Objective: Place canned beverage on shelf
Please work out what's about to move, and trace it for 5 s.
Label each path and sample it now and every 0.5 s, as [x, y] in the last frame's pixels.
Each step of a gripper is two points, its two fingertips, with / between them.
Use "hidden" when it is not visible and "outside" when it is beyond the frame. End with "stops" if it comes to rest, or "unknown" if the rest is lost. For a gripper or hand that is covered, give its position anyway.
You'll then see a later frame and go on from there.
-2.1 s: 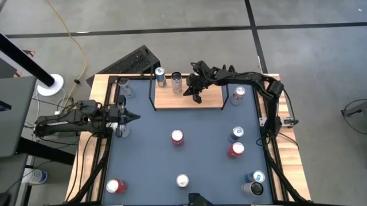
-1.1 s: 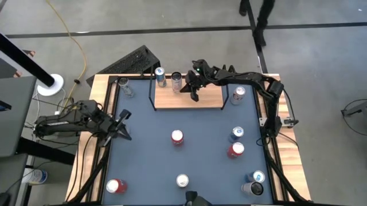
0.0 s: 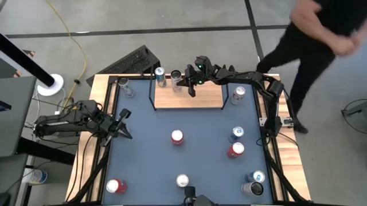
robot's left gripper: [131, 138]/[131, 138] [131, 138]/[131, 138] [131, 138]/[131, 138] [132, 137]/[132, 137] [137, 137]/[137, 137] [142, 137]/[142, 137] [145, 137]/[145, 137] [150, 137]/[150, 137] [158, 139]/[156, 142] [147, 113]/[148, 117] [133, 116]/[134, 124]
robot's right gripper: [177, 84]/[177, 84] [176, 80]/[176, 80] [175, 78]/[175, 78] [177, 81]/[177, 81] [193, 102]/[193, 102] [219, 115]/[219, 115] [233, 105]/[233, 105] [207, 126]/[207, 126] [199, 136]/[199, 136] stops

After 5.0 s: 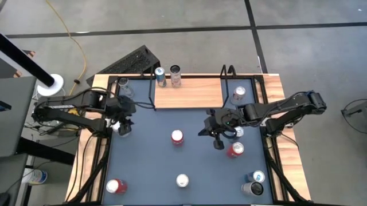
silver soda can: [121, 129] [121, 129] [121, 129] [121, 129] [122, 129] [136, 133] [157, 118] [171, 103] [170, 96] stops
robot's left gripper: [133, 116]/[134, 124] [122, 116]/[126, 126] [117, 120]/[122, 130] [119, 123]/[123, 132] [119, 123]/[122, 131] [134, 123]/[135, 132] [158, 111]/[156, 120] [169, 92]/[168, 100] [169, 87]/[169, 95] stops
robot's right gripper: [199, 135]/[199, 135] [199, 135]/[199, 135] [200, 135]/[200, 135] [200, 134]/[200, 134] [200, 134]/[200, 134] [200, 134]/[200, 134] [203, 136]/[203, 136] [207, 132]/[207, 132] [211, 123]/[211, 123] stops

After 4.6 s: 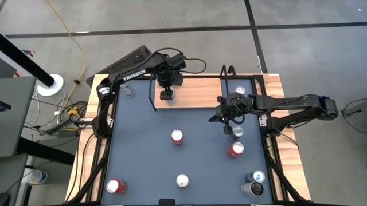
robot's left gripper: [171, 87]/[170, 96] [171, 87]/[170, 96] [172, 80]/[172, 91] [152, 76]/[155, 89] [144, 97]/[146, 110] [139, 103]/[140, 116] [143, 109]/[144, 121] [145, 112]/[145, 124] stops
robot's right gripper: [209, 121]/[209, 121] [209, 121]/[209, 121] [208, 120]/[208, 120] [196, 116]/[196, 116] [181, 113]/[181, 113] [170, 102]/[170, 100] [167, 95]/[171, 85] [166, 94]/[171, 83] [165, 95]/[170, 85] [166, 94]/[170, 86] [168, 94]/[172, 88]

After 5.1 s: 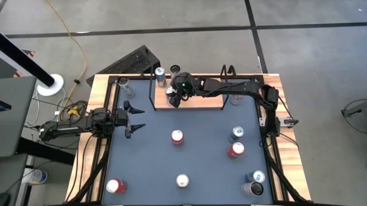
silver soda can: [171, 95] [179, 93] [186, 88] [191, 80] [193, 79] stops
robot's right gripper: [169, 94]/[173, 88] [178, 94]/[182, 87] [186, 85]/[190, 80] [192, 78]/[196, 73] [193, 78]/[198, 73] [192, 76]/[198, 70] [188, 72]/[194, 65] [202, 64]/[208, 59] [208, 69]/[208, 69] [203, 76]/[203, 76] [201, 77]/[201, 77]

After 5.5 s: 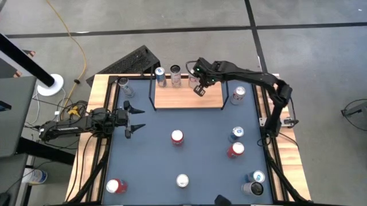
red soda can: [177, 138] [177, 138] [177, 138] [177, 138] [177, 138] [177, 138] [177, 137] [183, 129] [196, 108] [204, 93] [206, 91]
robot's right gripper: [201, 83]/[201, 83] [207, 115]/[207, 115] [178, 143]/[178, 143] [171, 136]/[172, 124] [174, 141]/[176, 126] [175, 144]/[176, 129] [174, 142]/[175, 131] [180, 134]/[180, 123] [195, 110]/[196, 100] [200, 94]/[203, 86] [201, 93]/[207, 83]

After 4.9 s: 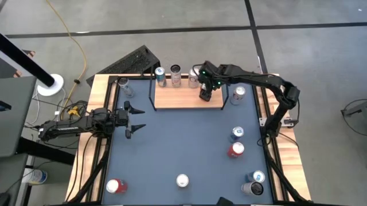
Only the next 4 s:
red soda can: [206, 92] [206, 90] [206, 90] [206, 90] [206, 90] [208, 89] [209, 89] [209, 86] [210, 83]
robot's right gripper: [201, 94]/[207, 84] [199, 91]/[206, 79] [192, 96]/[196, 85] [197, 93]/[197, 93] [201, 91]/[201, 91] [204, 86]/[204, 86] [209, 96]/[209, 96] [211, 89]/[211, 89] [212, 85]/[212, 85]

